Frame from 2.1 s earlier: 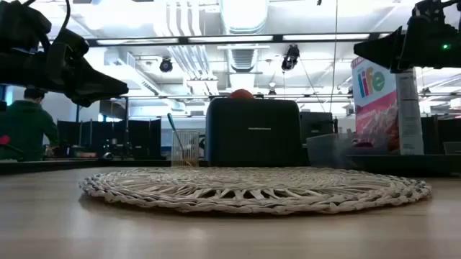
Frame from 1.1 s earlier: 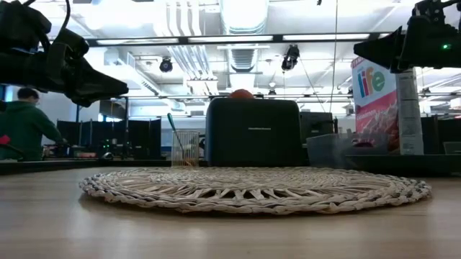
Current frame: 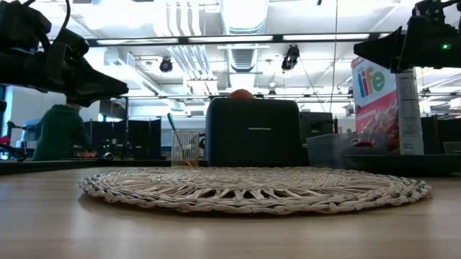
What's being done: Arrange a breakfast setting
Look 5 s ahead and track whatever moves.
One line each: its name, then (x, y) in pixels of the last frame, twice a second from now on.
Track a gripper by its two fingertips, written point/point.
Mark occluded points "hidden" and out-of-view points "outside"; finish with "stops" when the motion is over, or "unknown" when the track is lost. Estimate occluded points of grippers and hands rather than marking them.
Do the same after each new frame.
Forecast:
robot's right gripper: (348, 61)/(349, 63) (348, 62)/(349, 63) (348, 62)/(349, 63) (348, 61)/(349, 63) (348, 62)/(349, 63) (348, 60)/(349, 63) (350, 47)/(351, 50) (349, 45)/(348, 51) (332, 69)/(335, 71) (347, 82)/(351, 81) (344, 99)/(346, 98)

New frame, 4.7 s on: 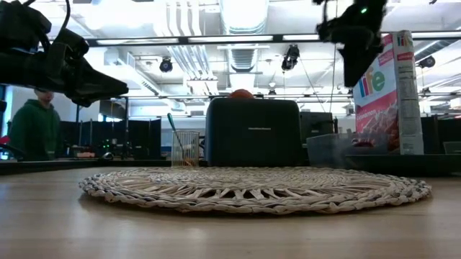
clear plastic food container: (347, 150) (347, 150) (347, 150) (347, 150) (348, 150) (348, 149) (346, 146) (357, 131) (374, 118) (400, 110) (434, 114)
robot's right gripper: (347, 89)/(350, 88) (339, 103)/(341, 102) (338, 119)/(342, 115) (339, 137)/(341, 133) (340, 146)/(341, 144) (342, 144)/(342, 144) (346, 140)/(346, 140) (349, 122)/(349, 122) (352, 107)/(352, 107) (391, 89)/(391, 89) outside

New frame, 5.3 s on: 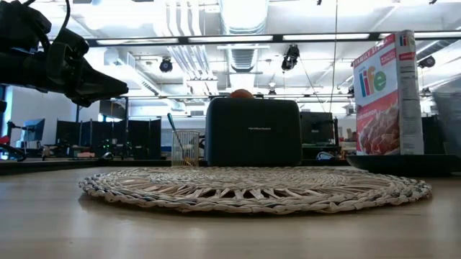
dark shallow plate: (411, 165) (411, 165) (411, 165) (411, 165) (411, 165) (411, 165) (411, 165) (411, 165) (411, 165) (411, 165) (404, 158)
robot's right gripper: outside outside outside outside outside outside (412, 89)/(415, 92) (416, 131)/(418, 129) (413, 168)/(415, 162) (405, 172)/(407, 170) (403, 163)/(403, 163)

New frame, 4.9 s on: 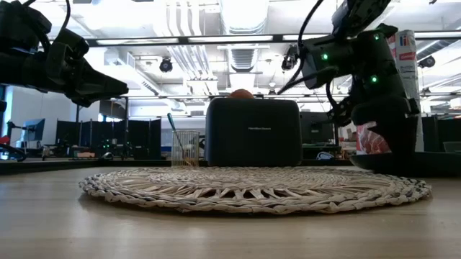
round woven placemat: (255, 189) (252, 190) (190, 194) (153, 196) (153, 196) (153, 196) (153, 196) (153, 196) (153, 196) (167, 195) (201, 193)
dark shallow plate: (413, 164) (364, 134) (294, 96) (254, 99) (255, 140) (250, 163) (249, 163) (249, 163) (249, 163) (266, 163) (293, 163)
robot's right gripper: (410, 169)/(410, 169) (355, 113)/(355, 113) (315, 80)/(315, 80) (261, 79)/(261, 79) (277, 127)/(277, 128) (242, 69)/(241, 82) (158, 71)/(164, 78) (119, 123)/(125, 125) (97, 165)/(103, 165) (134, 181)/(138, 180) (185, 195)/(187, 193)

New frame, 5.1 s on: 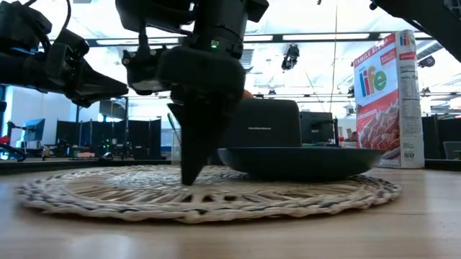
round woven placemat: (209, 192) (252, 190) (294, 188) (311, 188) stops
dark shallow plate: (299, 163) (332, 162) (364, 162) (377, 162) stops
robot's left gripper: (127, 92)/(125, 89) (127, 92)/(125, 89) (127, 92)/(125, 89) (127, 92)/(125, 89) (127, 92)/(125, 89) (127, 92)/(125, 89) (129, 72)/(128, 68) (125, 49)/(126, 44) (136, 48)/(137, 42) (133, 74)/(137, 68) (97, 63)/(101, 56)
robot's right gripper: (196, 197)/(197, 195) (259, 197)/(257, 194) (265, 152)/(264, 152) (268, 87)/(265, 90) (358, 58)/(349, 63) (366, 4)/(357, 12) (343, 20)/(337, 25) (330, 30)/(326, 34) (327, 23)/(323, 27) (328, 24)/(323, 28) (344, 32)/(340, 36)

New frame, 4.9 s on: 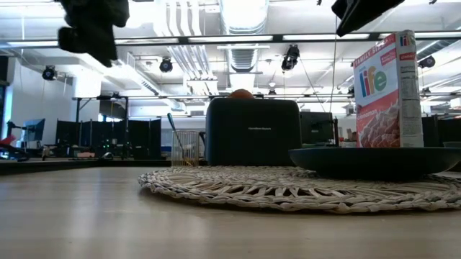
clear glass with beige drink: hidden hidden hidden hidden hidden hidden hidden hidden hidden (82, 112) (179, 117)
robot's left gripper: (110, 67)/(114, 61) (25, 36)/(32, 30) outside outside outside outside outside outside outside (90, 73)/(90, 73) (192, 87)/(192, 87)
robot's right gripper: (343, 32)/(338, 35) (357, 53)/(353, 55) (361, 62)/(356, 64) (362, 62)/(357, 64) (362, 62)/(357, 64) (362, 62)/(357, 65) (362, 62)/(357, 65) (362, 62)/(357, 65) (362, 63)/(358, 65) (372, 72)/(367, 74) (386, 75)/(380, 78)

